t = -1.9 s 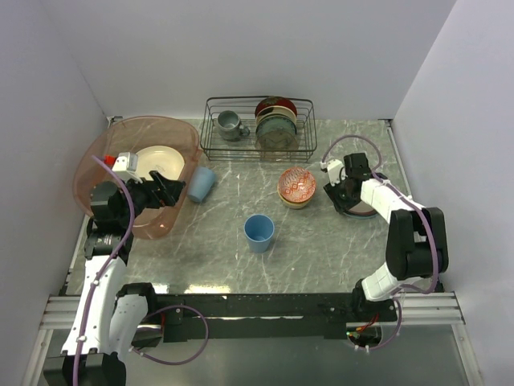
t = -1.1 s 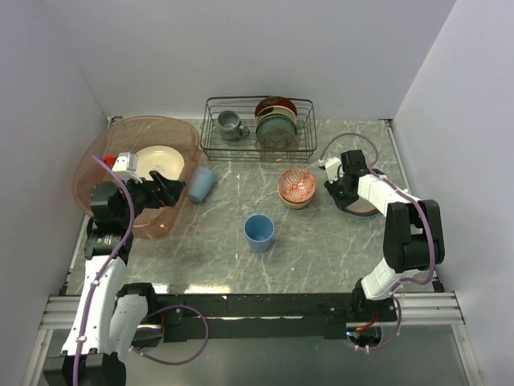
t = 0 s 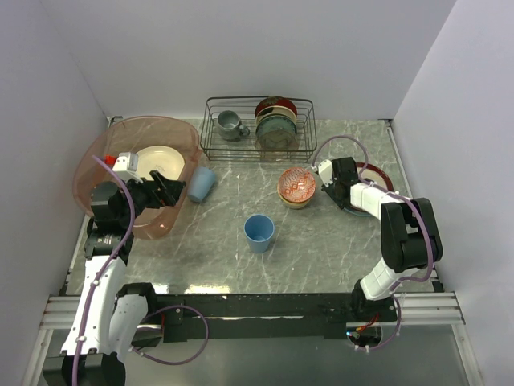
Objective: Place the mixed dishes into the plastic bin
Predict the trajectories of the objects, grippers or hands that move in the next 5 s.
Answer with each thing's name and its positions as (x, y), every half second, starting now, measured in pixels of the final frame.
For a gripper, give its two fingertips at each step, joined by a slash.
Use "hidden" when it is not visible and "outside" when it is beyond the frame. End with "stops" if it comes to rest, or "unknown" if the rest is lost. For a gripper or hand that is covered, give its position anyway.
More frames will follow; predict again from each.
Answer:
red-rimmed cream plate: (367, 187) (369, 187) (368, 188) (366, 189) (360, 190) (354, 193) (350, 194) (350, 194) (327, 196) (299, 195) (260, 187)
robot's left gripper: (162, 182)/(184, 182) (163, 183)/(185, 183) (180, 186)/(197, 187) (206, 199)/(214, 196) (239, 199)/(250, 191) (292, 199)/(312, 188) (313, 201)/(334, 189) (326, 199)/(329, 197) (309, 203)/(310, 202) (272, 195)/(273, 194) (232, 188)/(234, 187)
robot's right gripper: (342, 203)/(347, 199) (347, 198)/(347, 198) (350, 200)/(350, 200) (354, 202)/(354, 202) (353, 207)/(353, 207) (348, 215)/(348, 215) (349, 218)/(349, 218) (347, 220)/(347, 220) (330, 232)/(339, 212) (319, 229)/(335, 197) (315, 202)/(336, 177)

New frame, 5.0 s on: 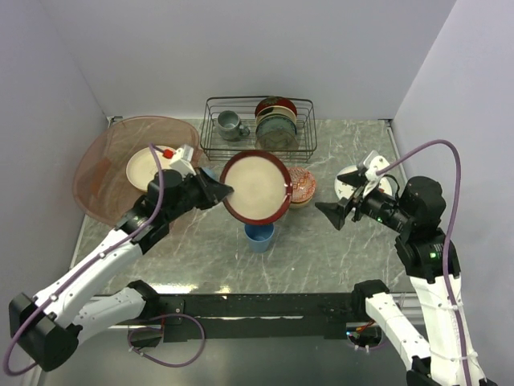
red-rimmed cream plate: (256, 187) (226, 184) (193, 156) (165, 147) (149, 148) (151, 159) (153, 165) stops
robot's left gripper: (229, 188)/(231, 187) (201, 186)/(202, 185) (171, 167)/(172, 166) (144, 160)/(145, 159) (131, 159)/(132, 157) (134, 170)/(134, 168) (137, 176)/(139, 171) (126, 168)/(135, 147) (114, 164)/(129, 144) (119, 171)/(140, 157) (140, 184)/(166, 182)
robot's right gripper: (315, 201)/(336, 176) (327, 190)/(348, 179) (331, 189)/(353, 177) (331, 189)/(352, 178) (331, 189)/(352, 178) (331, 189)/(353, 178) (331, 189)/(352, 178) (331, 189)/(353, 178) (333, 188)/(356, 178) (339, 188)/(363, 178) (339, 209)/(360, 196)

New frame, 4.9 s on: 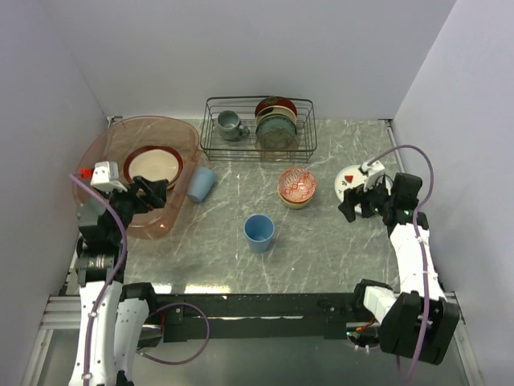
white watermelon-pattern plate: (363, 191) (363, 191) (365, 189) (368, 186) (369, 187) (364, 191) (359, 193) (354, 194) (351, 195) (348, 197) (338, 197)
robot's left gripper: (139, 183)/(165, 179) (142, 185)/(170, 184) (140, 186)/(169, 184) (139, 186)/(168, 184) (140, 186)/(168, 184) (149, 186)/(176, 187) (194, 197)/(207, 193) (244, 207)/(258, 201) (296, 200)/(319, 191) (315, 203)/(336, 195) (330, 197)/(331, 197)
robot's right gripper: (339, 206)/(361, 195) (342, 218)/(361, 202) (350, 211)/(360, 200) (355, 205)/(356, 204) (357, 203)/(357, 203) (359, 206)/(359, 206) (358, 213)/(358, 213) (353, 215)/(353, 215) (351, 219)/(351, 219) (350, 223)/(350, 223) (346, 226)/(346, 226)

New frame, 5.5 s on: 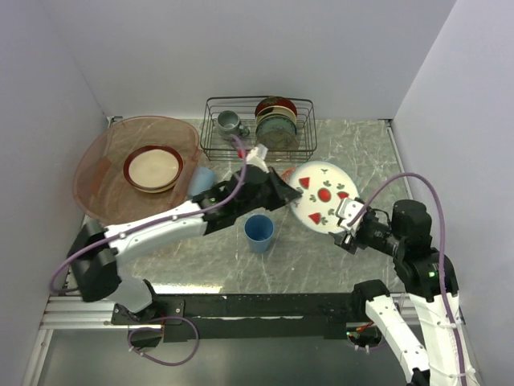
white watermelon-pattern plate: (324, 197) (262, 188) (207, 170) (171, 156) (152, 153) (138, 153) (139, 164) (146, 175) (148, 175) (149, 173) (150, 171)
robot's left gripper: (299, 194)/(300, 194) (233, 186)/(234, 186) (184, 174)/(185, 174) (146, 163)/(147, 162) (126, 161)/(126, 160) (119, 166)/(119, 165) (122, 176)/(122, 175) (129, 185)/(129, 184) (125, 187)/(133, 166) (115, 184)/(126, 162) (113, 182)/(126, 160)
robot's right gripper: (329, 231)/(339, 209) (320, 218)/(336, 190) (321, 205)/(342, 186) (327, 202)/(348, 186) stops

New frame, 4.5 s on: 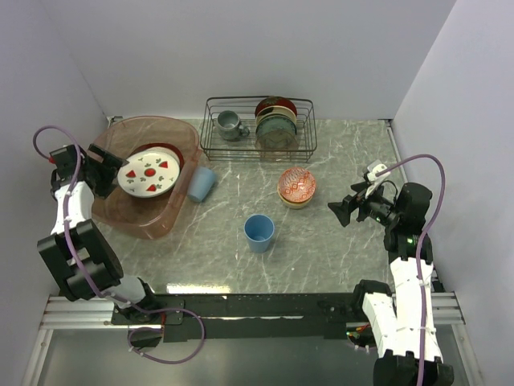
robot's left gripper: (115, 184)/(126, 162) (113, 182)/(126, 160) (123, 190)/(139, 170) (131, 178)/(148, 159) (124, 165)/(145, 147) (142, 181)/(163, 171) (151, 190)/(172, 186) (153, 190)/(174, 187) stops
robot's right gripper: (329, 203)/(351, 186) (330, 202)/(352, 186) (330, 202)/(352, 186) (330, 202)/(352, 186) (331, 201)/(353, 185) (330, 204)/(351, 187) (313, 204)/(330, 185) (311, 197)/(330, 182) (313, 194)/(327, 185) (310, 186)/(318, 182) (312, 182)/(312, 182)

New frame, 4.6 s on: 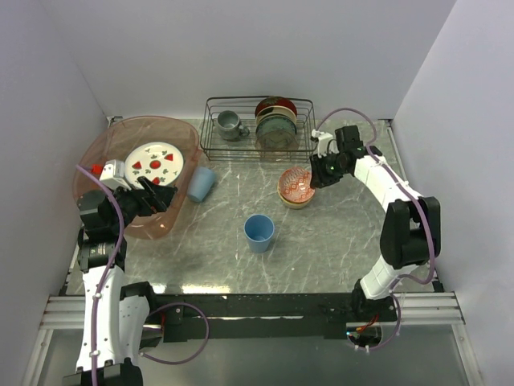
orange patterned bowl: (296, 185) (298, 184) (300, 182) (301, 183) (303, 188) (302, 189) (303, 191) (287, 186) (259, 176) (216, 163) (152, 153)
robot's left gripper: (154, 190)/(175, 188) (158, 191)/(178, 189) (164, 192)/(183, 191) (171, 192)/(189, 194) (207, 202)/(222, 206) (265, 202)/(292, 206) (265, 195)/(295, 194) (282, 192)/(286, 192) (267, 194)/(267, 194) (200, 163)/(200, 163) (138, 165)/(138, 165)
robot's right gripper: (311, 187)/(316, 184) (312, 181)/(312, 181) (314, 176)/(314, 176) (316, 177)/(316, 177) (317, 182)/(317, 182) (317, 181)/(317, 181) (316, 184)/(316, 184) (316, 184)/(316, 184) (306, 194)/(318, 182) (310, 200)/(322, 183) (311, 198)/(325, 182)

